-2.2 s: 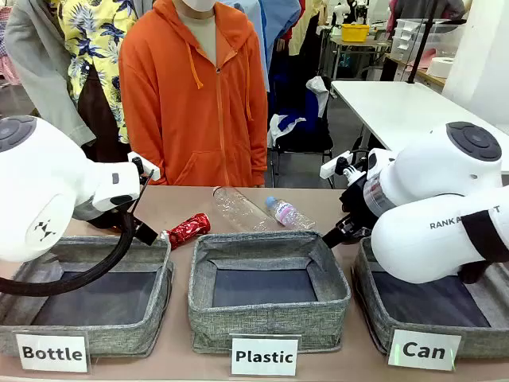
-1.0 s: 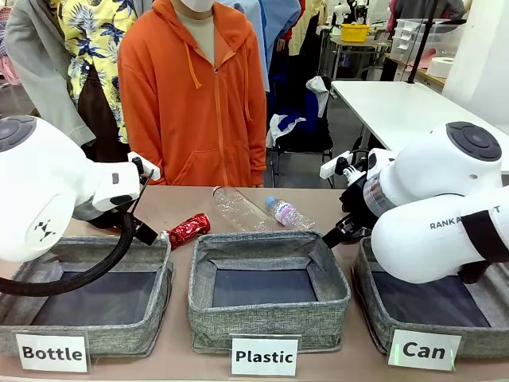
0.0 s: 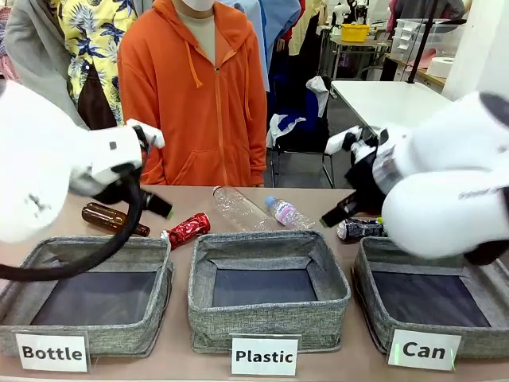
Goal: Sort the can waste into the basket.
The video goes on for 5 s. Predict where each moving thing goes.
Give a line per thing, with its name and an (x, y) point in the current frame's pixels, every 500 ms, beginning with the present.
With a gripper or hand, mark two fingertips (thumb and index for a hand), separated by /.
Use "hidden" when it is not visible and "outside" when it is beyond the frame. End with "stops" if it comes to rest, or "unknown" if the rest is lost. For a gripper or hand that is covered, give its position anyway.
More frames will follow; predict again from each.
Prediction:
brown glass bottle: (377, 205) (377, 205) (377, 205) (377, 205) (377, 205) (377, 205) (377, 205) (374, 197) (325, 172) (243, 156) (161, 208)
hand on the left: outside outside outside outside outside outside outside outside (218, 167)/(216, 176) (227, 147)/(231, 159) (160, 197)/(146, 213)
hand on the right: outside outside outside outside outside (313, 190)/(326, 190) (364, 196)/(377, 194) (369, 193)/(382, 193) (323, 167)/(332, 174) (253, 147)/(254, 168) (243, 171)/(247, 181)
robot's left gripper: (170, 215)/(139, 201) (124, 160)/(99, 170) outside outside outside outside (14, 137)/outside (97, 173)/(80, 165) (116, 180)/(100, 169) (144, 186)/(132, 171) outside
robot's right gripper: (351, 204)/(323, 221) (410, 167)/(391, 153) outside outside outside stops

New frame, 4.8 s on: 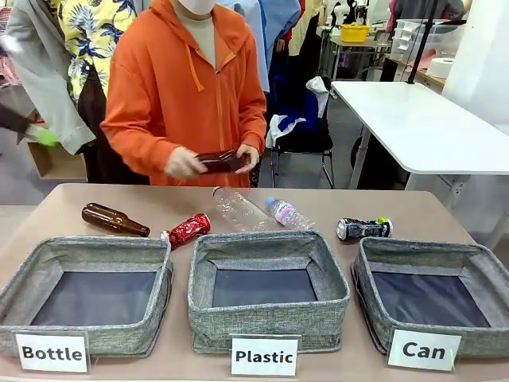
brown glass bottle: (217, 162) (100, 262) (77, 292) stops
small plastic bottle with blue cap: (290, 216) (290, 216) (290, 216) (290, 216) (290, 216) (290, 216) (291, 215) (292, 214) (295, 210) (274, 262) (256, 298)
hand on the left: (200, 155)/(206, 169) (113, 246)/(79, 264) (107, 247)/(84, 267) (199, 141)/(206, 150) (208, 142)/(214, 150) (211, 141)/(217, 150) (218, 141)/(223, 150) (223, 143)/(227, 152) (221, 145)/(226, 155) (215, 146)/(221, 156) (214, 145)/(220, 155)
hand on the right: (239, 155)/(238, 171) (246, 186)/(253, 190) (241, 186)/(245, 190) (239, 186)/(243, 190) (240, 185)/(245, 189) (256, 182)/(261, 184) (280, 184)/(291, 183) (283, 203)/(306, 204) (293, 195)/(310, 208) (289, 191)/(301, 212) (280, 162)/(290, 173)
robot's left gripper: (54, 144)/(43, 137) outside outside outside (23, 145)/(12, 142) (141, 194)/(129, 178) (172, 214)/(160, 196) (182, 215)/(172, 194) (188, 222)/(180, 202) (103, 180)/(104, 158) (56, 207)/(62, 181)

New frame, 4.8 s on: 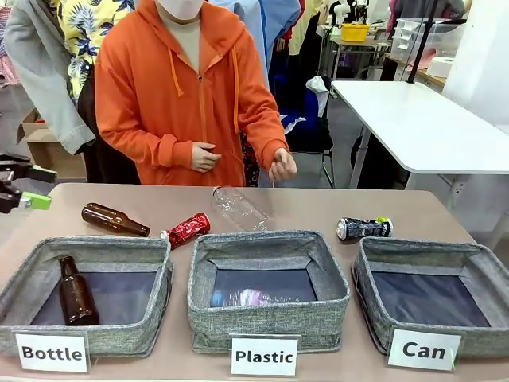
brown glass bottle: (114, 220) (114, 220) (114, 220) (114, 220) (114, 220) (114, 220) (114, 220) (114, 220) (114, 220) (128, 201) (122, 250)
crushed red can: (186, 231) (186, 231) (186, 231) (186, 231) (188, 228) (191, 223) (185, 193) (135, 205) (104, 222) (192, 210) (381, 226)
hand on the left: (216, 146)/(221, 156) (211, 144)/(217, 154) (207, 143)/(213, 153) (207, 143)/(214, 152) (213, 141)/(220, 150) (220, 140)/(224, 148) (214, 141)/(219, 151) (158, 173)/(150, 187) (115, 202)/(97, 218) (125, 187)/(115, 209) (129, 232)/(103, 256)
hand on the right: (280, 162)/(290, 173) outside outside outside (242, 185)/(245, 189) (246, 185)/(250, 189) (250, 185)/(254, 189) (250, 185)/(254, 189) (250, 185)/(254, 189) (248, 185)/(252, 189) outside
robot's left gripper: (51, 202)/(58, 177) (108, 200)/(108, 175) (171, 216)/(168, 197) (194, 234)/(191, 215) (198, 237)/(198, 235) (200, 235)/(199, 228) (197, 208)/(196, 203) (161, 223)/(165, 216) (119, 243)/(124, 233) (194, 235)/(199, 227) (411, 241)/(412, 230)

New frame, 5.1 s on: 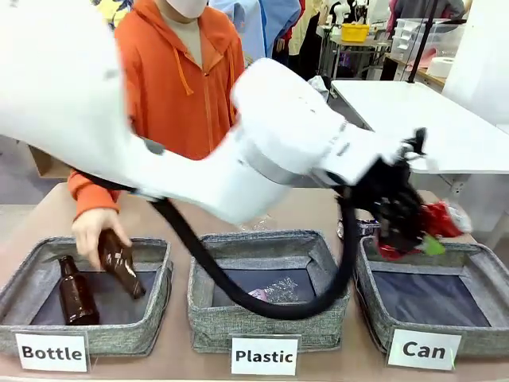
brown glass bottle: (119, 263) (119, 282) (114, 291) stops
large clear plastic bottle: (244, 213) (244, 213) (244, 213) (244, 213) (244, 213) (244, 213) (244, 213) (244, 213) (245, 208) (253, 226) (265, 260)
crushed red can: (422, 231) (437, 247) (432, 281) (418, 294) (412, 291) stops
hand on the left: (130, 244)/(99, 268) (126, 258)/(102, 277) outside (218, 133)/(221, 137) outside outside (221, 132)/(225, 140) (240, 183)/(231, 192) (236, 180)/(230, 197) (241, 195)/(236, 219) (252, 223)/(245, 250)
hand on the right: outside outside outside (239, 184)/(243, 189) outside outside (243, 185)/(247, 189) (251, 185)/(254, 189) outside outside outside
robot's left gripper: (440, 251)/(441, 240) (468, 263)/(467, 251) (464, 277)/(462, 254) (460, 282)/(456, 240) (453, 279)/(444, 239) (347, 240)/(345, 209) (153, 192)/(162, 188) outside/(3, 177) outside stops
robot's right gripper: outside outside outside outside outside outside (481, 208)/(493, 173) (436, 205)/(451, 166) (435, 206)/(450, 166) (435, 206)/(450, 166) (434, 187)/(428, 167)

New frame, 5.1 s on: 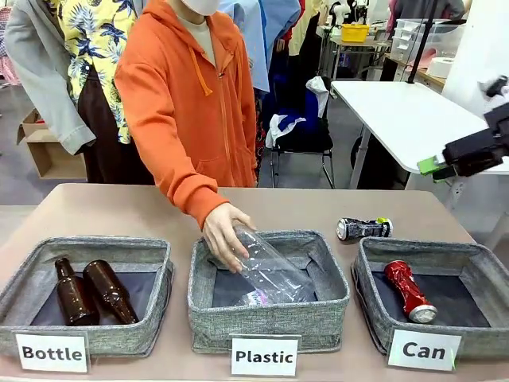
crushed black can: (365, 228) (365, 228) (365, 228) (365, 228) (365, 228) (365, 228) (365, 228) (365, 228) (376, 226) (423, 213) (454, 227)
hand on the left: (254, 228)/(247, 256) (249, 174)/(249, 189) (234, 139)/(238, 146) (215, 141)/(218, 147) (215, 140)/(219, 147) (219, 139)/(222, 147) (223, 139)/(226, 146) stops
robot's right gripper: (432, 180)/(420, 168) (414, 165)/(393, 185) (413, 169)/(393, 190) (354, 190)/(364, 213) (361, 205)/(385, 220) (355, 216)/(374, 231) (356, 235)/(362, 241) (359, 237)/(360, 239) (360, 231)/(365, 237) (405, 203)/(412, 211) (439, 236)/(449, 246)

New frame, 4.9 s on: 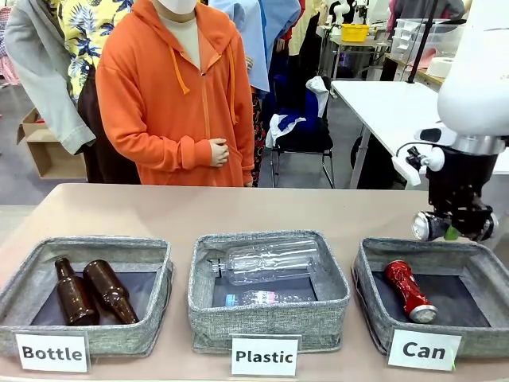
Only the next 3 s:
crushed black can: (455, 226) (449, 232) (432, 290) stops
robot's right gripper: (440, 232)/(450, 242) (430, 225)/(455, 249) (430, 227)/(454, 251) (423, 223)/(444, 248) (374, 182)/(377, 191) (384, 158)/(389, 148) (376, 165)/(381, 159)

